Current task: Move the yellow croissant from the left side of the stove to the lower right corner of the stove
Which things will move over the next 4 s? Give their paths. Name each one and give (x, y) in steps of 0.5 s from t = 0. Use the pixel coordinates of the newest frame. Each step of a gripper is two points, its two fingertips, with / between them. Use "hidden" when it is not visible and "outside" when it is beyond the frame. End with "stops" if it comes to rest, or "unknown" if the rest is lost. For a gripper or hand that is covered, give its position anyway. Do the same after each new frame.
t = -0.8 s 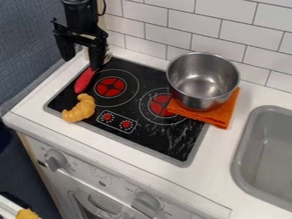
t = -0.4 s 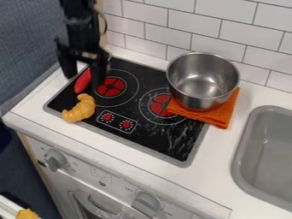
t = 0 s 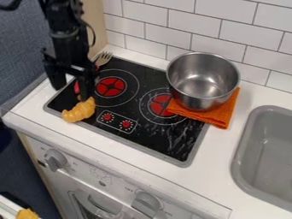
yellow croissant: (80, 109) (80, 110) (79, 110) (86, 105) (134, 110) (146, 122) (158, 133) (162, 138) (162, 139)
black robot gripper: (58, 89)/(85, 100) (64, 100)/(88, 111) (69, 111)/(92, 122) (78, 105)/(99, 117) (126, 109)/(147, 126) (138, 119)/(159, 137) (149, 129)/(171, 148) (137, 111)/(164, 130) (119, 90)/(151, 108)

